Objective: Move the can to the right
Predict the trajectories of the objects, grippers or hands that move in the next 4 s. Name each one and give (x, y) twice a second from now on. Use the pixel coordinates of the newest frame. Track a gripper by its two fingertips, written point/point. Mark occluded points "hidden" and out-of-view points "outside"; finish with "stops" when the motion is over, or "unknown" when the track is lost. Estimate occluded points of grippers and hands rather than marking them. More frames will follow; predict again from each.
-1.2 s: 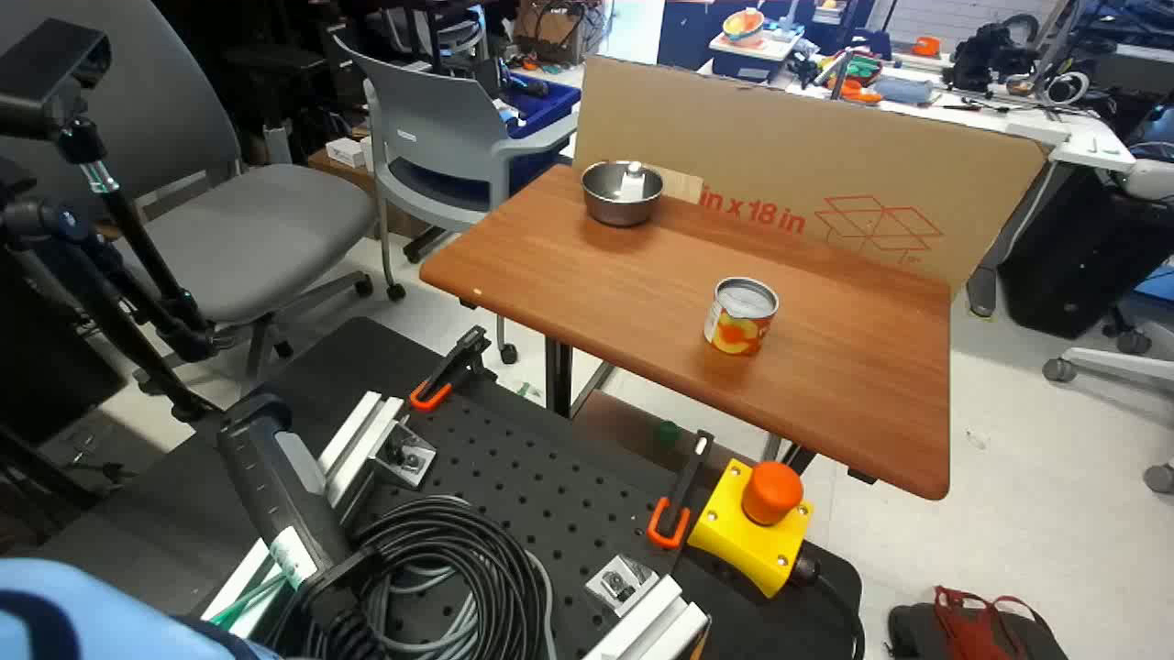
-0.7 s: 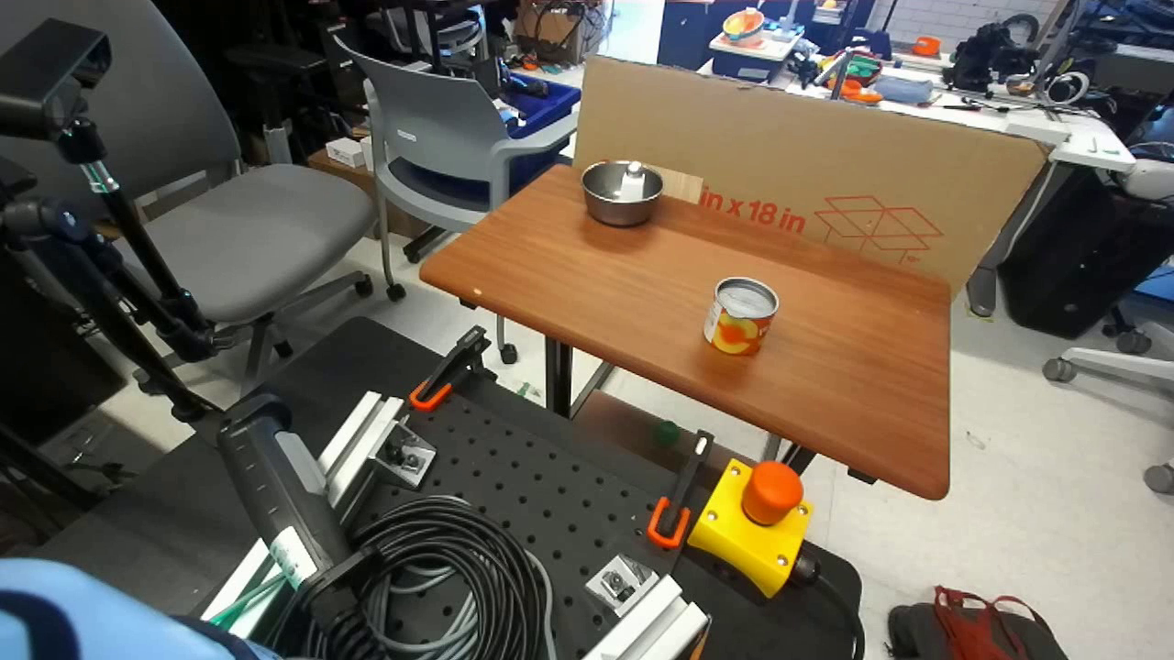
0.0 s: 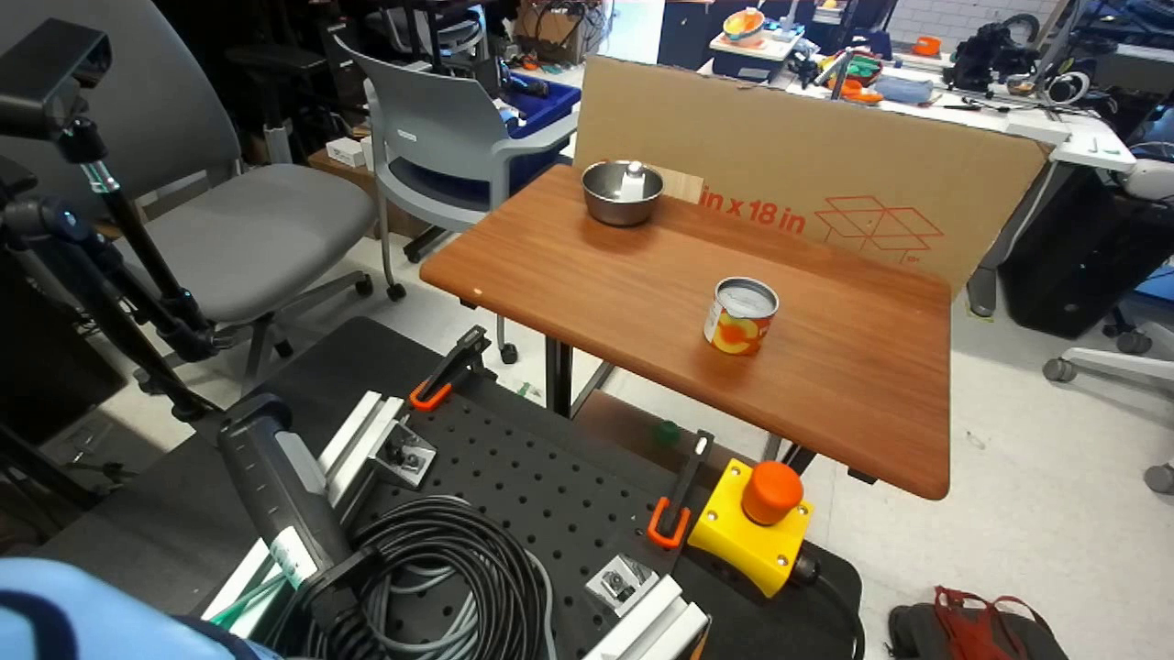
orange fruit can: (741, 317) (741, 317) (741, 317) (741, 317) (741, 317) (743, 318) (769, 328) (831, 348) (833, 348)
robot gripper: outside (631, 109)/(732, 164) (626, 182)/(708, 227) (609, 210)/(686, 253) (604, 230)/(676, 272) (617, 244)/(685, 287) (670, 267)/(742, 315) (760, 307)/(840, 367) (782, 303)/(869, 357)

